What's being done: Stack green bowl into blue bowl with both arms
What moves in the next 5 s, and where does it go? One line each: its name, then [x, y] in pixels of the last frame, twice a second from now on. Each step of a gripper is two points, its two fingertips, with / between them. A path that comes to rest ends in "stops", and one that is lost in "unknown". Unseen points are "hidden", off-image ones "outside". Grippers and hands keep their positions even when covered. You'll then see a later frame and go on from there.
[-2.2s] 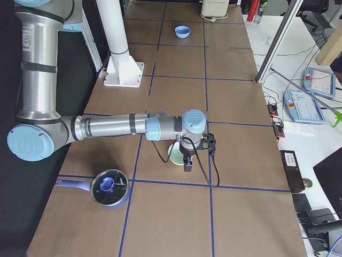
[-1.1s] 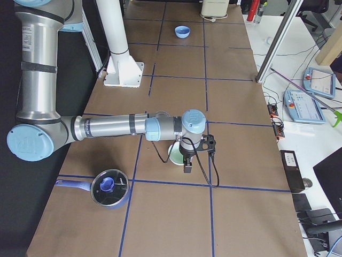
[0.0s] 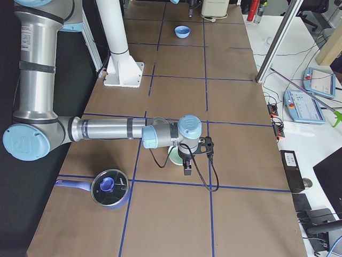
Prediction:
blue bowl: [182, 32] [182, 32] [182, 34] [185, 46] [185, 58] [177, 71] stops
left gripper (near arm): [188, 175]/[188, 170] [188, 174]/[188, 169] [189, 173]/[188, 169] [189, 173]/[189, 168] [190, 172]/[189, 168] [189, 173]/[189, 168] [188, 173]/[188, 168] [187, 172]/[187, 168] [184, 176]/[184, 170] [182, 176]/[182, 170] [182, 156]/[182, 151]
right gripper (far arm): [190, 17]/[191, 14] [186, 24]/[187, 22] [183, 33]/[183, 30] [184, 44]/[185, 41] [184, 55]/[184, 53] [177, 67]/[177, 65] [180, 65]/[180, 62] [183, 62]/[183, 59] [186, 58]/[186, 55] [187, 56]/[187, 53] [190, 50]/[189, 47]

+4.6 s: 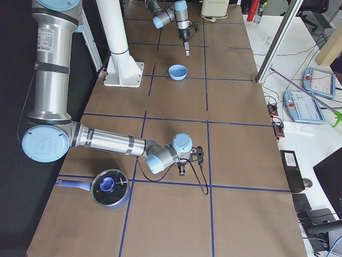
left gripper (near arm): [182, 175]/[182, 169] [183, 148]/[183, 144] [184, 122]/[184, 119] [182, 98]/[182, 95] [181, 74]/[181, 72] [180, 74]/[180, 71] [180, 75]/[180, 73] [178, 80]/[178, 76] [185, 109]/[185, 104] [195, 147]/[195, 143] [199, 177]/[197, 172]
right gripper (far arm): [188, 56]/[188, 52] [190, 48]/[190, 45] [193, 41]/[192, 39] [194, 38]/[193, 35] [195, 35]/[194, 32] [195, 34]/[194, 32] [195, 34]/[194, 32] [195, 36]/[194, 33] [194, 31]/[193, 28] [194, 20]/[194, 17] [194, 12]/[194, 10]

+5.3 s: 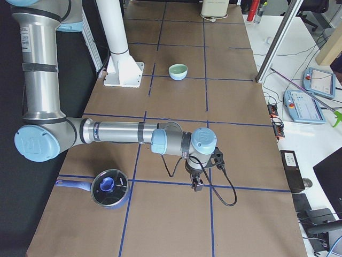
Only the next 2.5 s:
left gripper (near arm): [198, 191]/[194, 187] [193, 188]/[191, 184] [189, 186]/[187, 182] [184, 184]/[183, 179] [186, 177]/[185, 172] [187, 172]/[186, 168]

